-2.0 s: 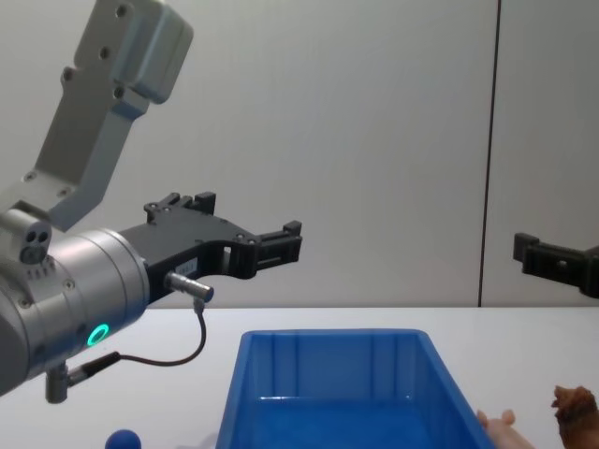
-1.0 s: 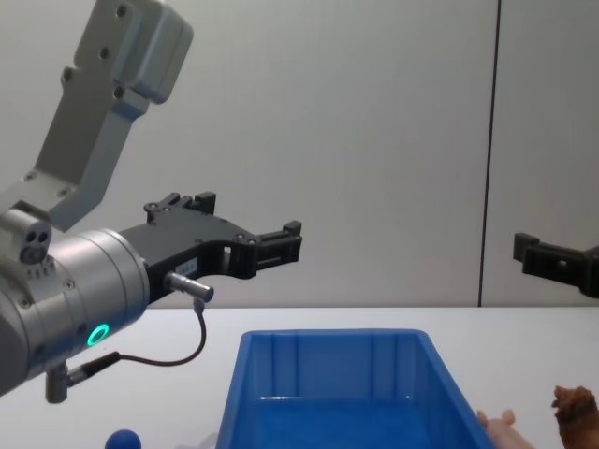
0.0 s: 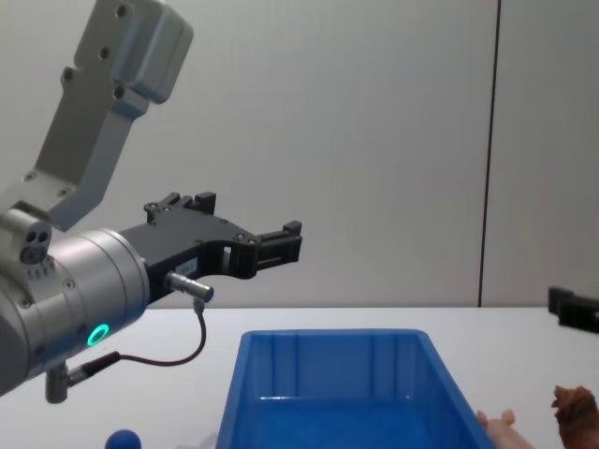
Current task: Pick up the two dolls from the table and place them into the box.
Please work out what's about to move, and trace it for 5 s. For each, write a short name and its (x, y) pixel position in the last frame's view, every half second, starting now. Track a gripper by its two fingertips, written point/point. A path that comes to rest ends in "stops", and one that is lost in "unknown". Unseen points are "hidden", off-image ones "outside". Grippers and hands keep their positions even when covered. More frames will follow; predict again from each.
brown toy lion: (582, 428) (582, 428) (582, 428) (578, 417) (567, 390) (557, 363) (525, 356) (463, 382) (400, 407) (375, 417) (375, 417)
right gripper: (555, 298)/(597, 281) (578, 384)/(597, 361) (587, 438)/(597, 412) outside outside outside (516, 366)/(552, 349) (455, 347)/(506, 327) (394, 328)/(459, 305) (404, 332)/(480, 306) (472, 363)/(553, 335)

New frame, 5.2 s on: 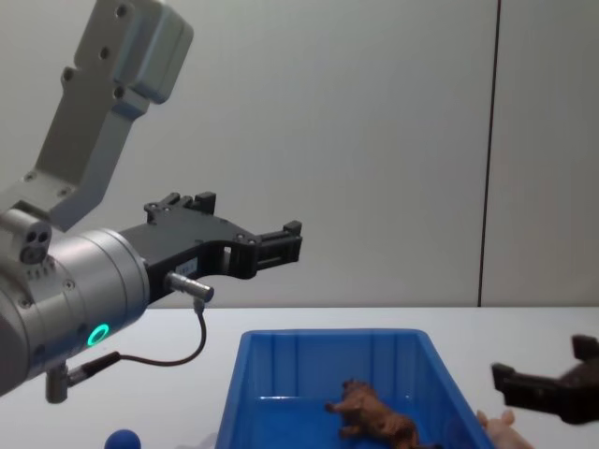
pink toy pig: (505, 437) (505, 437) (505, 437) (505, 437) (505, 437) (505, 437) (516, 440) (519, 438) (518, 423) (497, 378) (455, 313)
right gripper: (500, 376)/(582, 346) (536, 426)/(597, 395) (541, 447)/(597, 420) outside (515, 447)/(594, 439) (517, 447)/(585, 441) (532, 447)/(597, 440) (528, 447)/(584, 439) (522, 439)/(560, 428) (496, 396)/(538, 380) (452, 327)/(492, 313)

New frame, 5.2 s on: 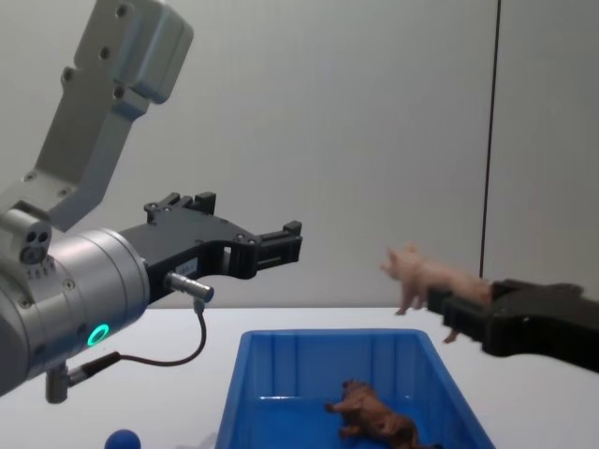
brown toy lion: (375, 417) (366, 417) stops
left gripper: (207, 199)/(294, 228) (207, 199)/(294, 228) (207, 199)/(294, 228) (198, 204)/(286, 232) (184, 211)/(273, 239) (170, 218)/(260, 245) (132, 275)/(225, 299) (102, 337)/(195, 358) (93, 392)/(174, 411) (100, 405)/(164, 420) (121, 367)/(171, 377)
right gripper: (434, 299)/(474, 286) (385, 327)/(443, 308) (395, 321)/(468, 299) (437, 301)/(517, 282) (474, 289)/(558, 272) (511, 277)/(597, 263) stops

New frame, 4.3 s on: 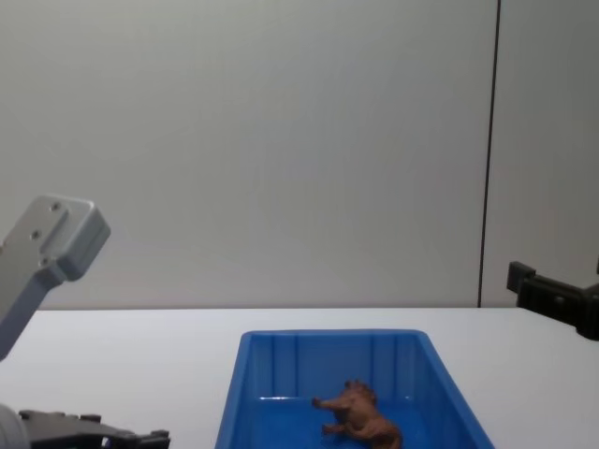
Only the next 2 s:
rounded blue toy: hidden hidden hidden (192, 366) (263, 405)
left gripper: (92, 421)/(161, 437) (113, 382)/(168, 394) (134, 343)/(175, 351) (180, 302)/(217, 310) (262, 259)/(313, 272)

